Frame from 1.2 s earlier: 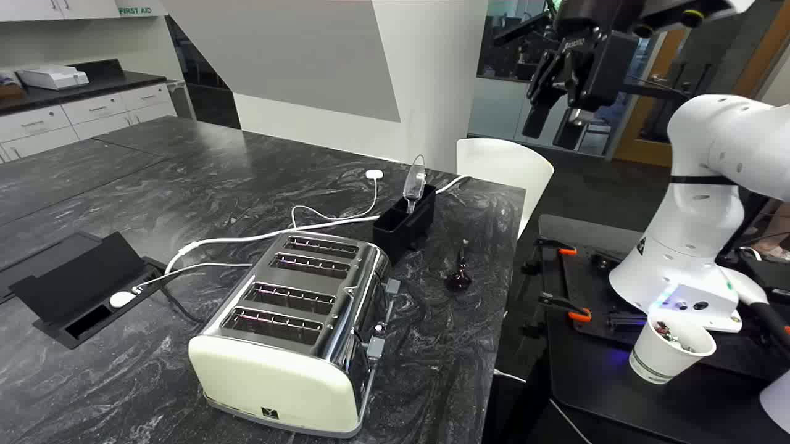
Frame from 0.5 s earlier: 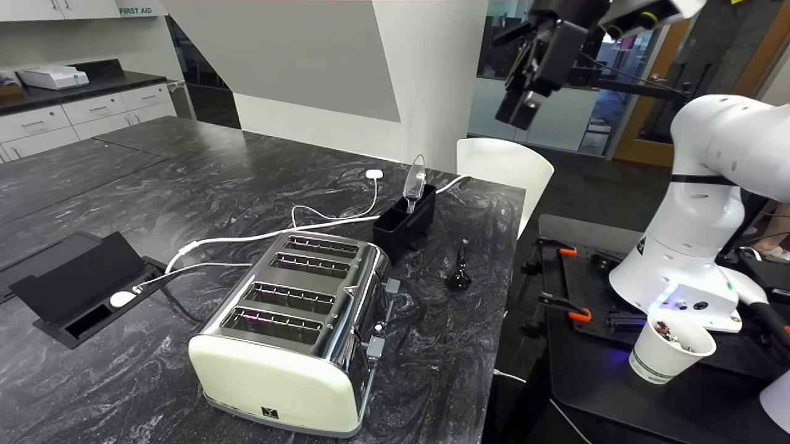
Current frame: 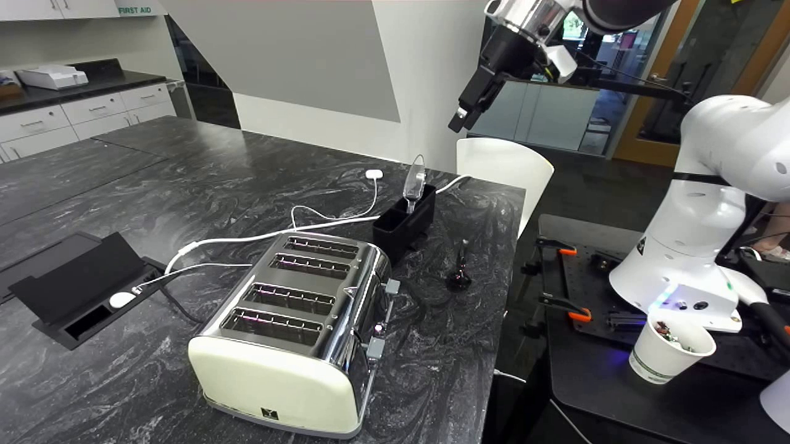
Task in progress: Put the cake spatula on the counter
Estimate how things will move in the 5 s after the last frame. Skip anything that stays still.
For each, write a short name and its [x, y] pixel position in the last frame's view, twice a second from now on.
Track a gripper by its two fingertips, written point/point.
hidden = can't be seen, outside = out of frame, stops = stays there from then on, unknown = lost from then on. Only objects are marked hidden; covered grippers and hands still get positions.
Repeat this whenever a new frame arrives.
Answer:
clear plastic cake spatula: [413, 189] [413, 189] [413, 189] [413, 189] [413, 189] [411, 189] [408, 190] [409, 189] [414, 176] [430, 163] [449, 151]
gripper: [465, 127]/[454, 130] [456, 148]/[440, 151] [454, 166]/[433, 167] [450, 169]/[427, 168] [441, 167]/[418, 166] [430, 169]/[407, 169] [414, 173]/[401, 174] [408, 175]/[407, 175] [410, 163]/[409, 163] [421, 125]/[420, 125] [440, 107]/[440, 107]

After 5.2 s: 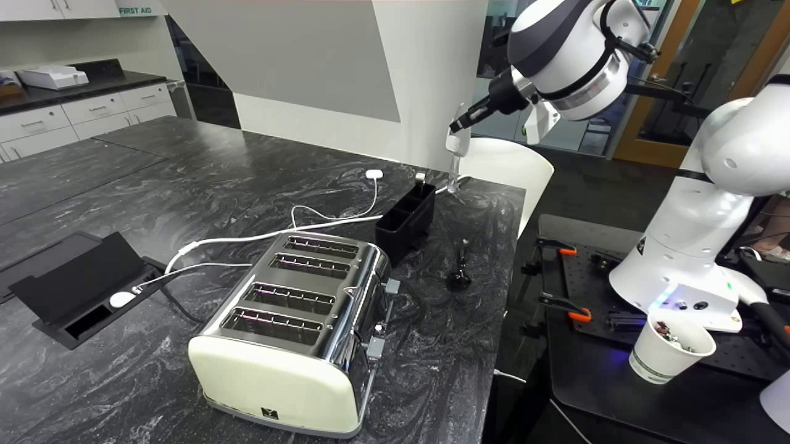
clear plastic cake spatula: [457, 147] [484, 163] [498, 169] [501, 179] [499, 183] hidden hidden hidden hidden [451, 222] [451, 222]
gripper: [454, 128]/[453, 128] [478, 157]/[477, 158] [487, 159]/[486, 160] [492, 180]/[492, 182] [491, 186]/[491, 187] [478, 191]/[479, 192] [446, 208]/[447, 209] [449, 218]/[450, 219] [446, 214]/[462, 223] [466, 178]/[492, 195] [461, 138]/[487, 158]

